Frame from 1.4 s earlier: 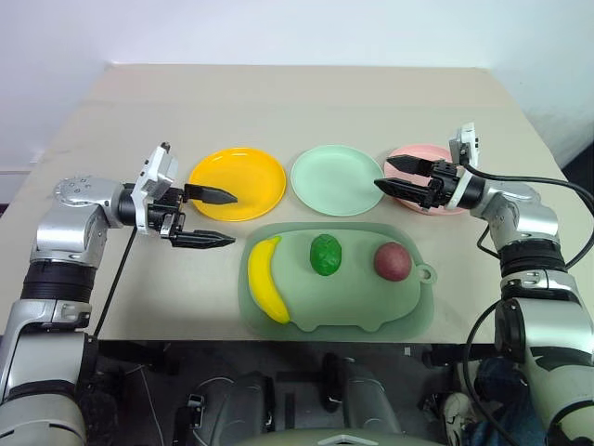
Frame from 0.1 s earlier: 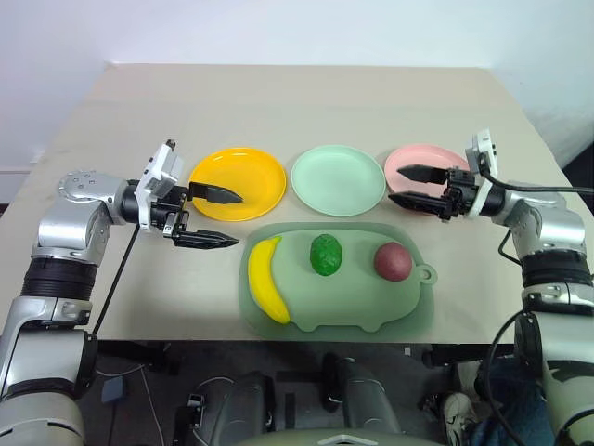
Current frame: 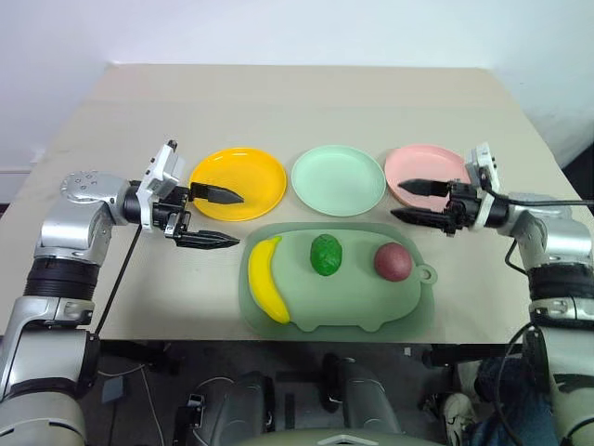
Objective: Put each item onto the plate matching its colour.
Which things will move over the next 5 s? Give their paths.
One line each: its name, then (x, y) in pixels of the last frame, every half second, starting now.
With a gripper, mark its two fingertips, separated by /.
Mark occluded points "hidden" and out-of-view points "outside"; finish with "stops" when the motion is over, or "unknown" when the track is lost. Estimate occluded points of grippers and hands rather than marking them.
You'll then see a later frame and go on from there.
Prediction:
dark red round fruit: (393, 262) (393, 258) (394, 254) (402, 228) (434, 169) (430, 181) stops
green lime: (326, 255) (326, 255) (326, 255) (326, 255) (326, 255) (326, 255) (326, 255) (324, 255) (321, 256) (318, 254) (335, 171)
right gripper: (397, 185)/(390, 212) (390, 204)/(384, 232) (383, 224)/(378, 253) (388, 214)/(381, 237) (432, 152)/(409, 164) (421, 154)/(390, 171) (363, 197)/(347, 223) (315, 230)/(308, 266) (315, 236)/(309, 271) (316, 238)/(309, 271) (338, 164)/(320, 181)

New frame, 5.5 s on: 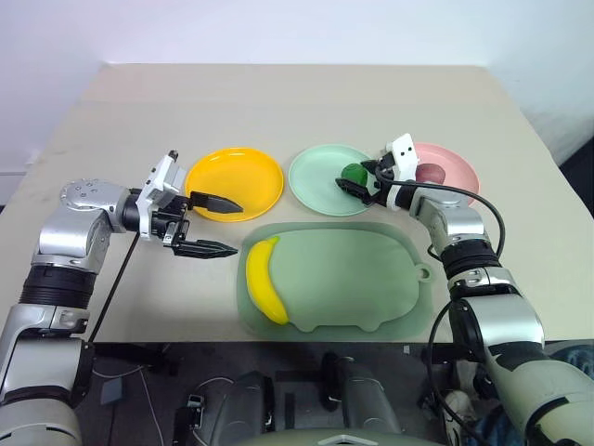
left gripper: (243, 210)/(239, 251) (245, 206)/(243, 242) (247, 202)/(247, 234) (243, 183)/(253, 214) (239, 172)/(253, 204) (247, 186)/(264, 221) (258, 193)/(280, 222) (264, 190)/(288, 216) (272, 183)/(303, 200) (271, 182)/(302, 192) (238, 165)/(272, 165)
right gripper: (359, 163)/(335, 179) (370, 186)/(359, 211) (382, 209)/(382, 244) (385, 219)/(390, 257) (381, 221)/(390, 260) (379, 222)/(388, 259) (377, 221)/(386, 257) (379, 220)/(387, 255) (378, 219)/(385, 254) stops

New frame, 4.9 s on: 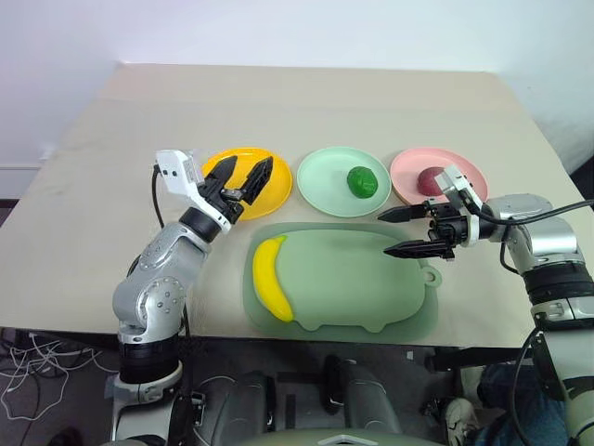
yellow banana: (269, 280) (269, 280) (269, 280) (269, 280) (269, 280) (262, 280) (261, 259) (246, 204) (228, 165) (240, 171) (241, 182)
left gripper: (237, 156)/(272, 157) (244, 202)/(271, 198) (251, 239)/(271, 232) (255, 257)/(273, 252) (257, 265)/(276, 262) (254, 267)/(271, 265) (253, 248)/(270, 245) (236, 198)/(253, 193) (218, 163)/(232, 155) (225, 171)/(240, 161) (223, 147)/(252, 151)
right gripper: (377, 218)/(382, 251) (375, 220)/(381, 251) (374, 219)/(379, 251) (374, 218)/(377, 249) (372, 218)/(376, 250) (372, 218)/(374, 250) (373, 218)/(375, 249) (372, 217)/(374, 248) stops

